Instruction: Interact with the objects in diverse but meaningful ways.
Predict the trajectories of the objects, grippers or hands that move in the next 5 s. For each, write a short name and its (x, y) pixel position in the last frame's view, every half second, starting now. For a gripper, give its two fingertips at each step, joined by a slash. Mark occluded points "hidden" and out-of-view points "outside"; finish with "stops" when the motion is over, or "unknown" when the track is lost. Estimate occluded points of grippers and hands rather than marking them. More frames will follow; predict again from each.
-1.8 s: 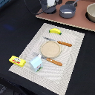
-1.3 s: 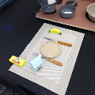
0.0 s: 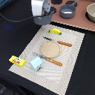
gray two-handled pot: (43, 16) (39, 21) (34, 28) (29, 37) (27, 38) stops
gripper: (41, 16)/(41, 16) (36, 22)/(36, 22) (29, 28)/(29, 28) (23, 38)/(23, 38) (19, 41)/(25, 37) (9, 33)/(23, 25) outside/(15, 31) (2, 48)/(17, 39) (9, 54)/(20, 44) (8, 61)/(20, 50) (9, 65)/(20, 55)

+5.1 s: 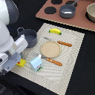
yellow butter box: (17, 61) (16, 62) (14, 64) (25, 52) (35, 40) (46, 28) (57, 15) (58, 11) (53, 11) (45, 16) (41, 22)
gripper: (9, 66)/(20, 55) (9, 67)/(18, 58) (11, 65)/(15, 61) (14, 65)/(19, 60) (28, 49)/(32, 44) (43, 28)/(46, 23) (56, 14)/(57, 10) (60, 9)/(60, 6) (53, 11)/(51, 8) (46, 17)/(44, 14) (42, 22)/(40, 19)

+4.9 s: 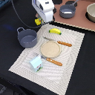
yellow butter box: (41, 20) (40, 26) (40, 27) stops
gripper: (43, 21)/(40, 18) (42, 24)/(40, 21) (46, 17)/(42, 11) (45, 9)/(47, 2) (47, 16)/(51, 8) (50, 25)/(55, 18) (53, 28)/(59, 20) (52, 30)/(58, 22) (52, 33)/(58, 26) (53, 34)/(59, 27) (56, 32)/(58, 30)

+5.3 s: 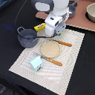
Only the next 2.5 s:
toy banana: (55, 31) (60, 27) (58, 34) (54, 43) (51, 49) (50, 51)
gripper: (57, 32)/(58, 31) (61, 29)/(63, 28) (60, 34)/(62, 32) (56, 44)/(58, 42) (52, 49)/(54, 47) (53, 47)/(62, 41)

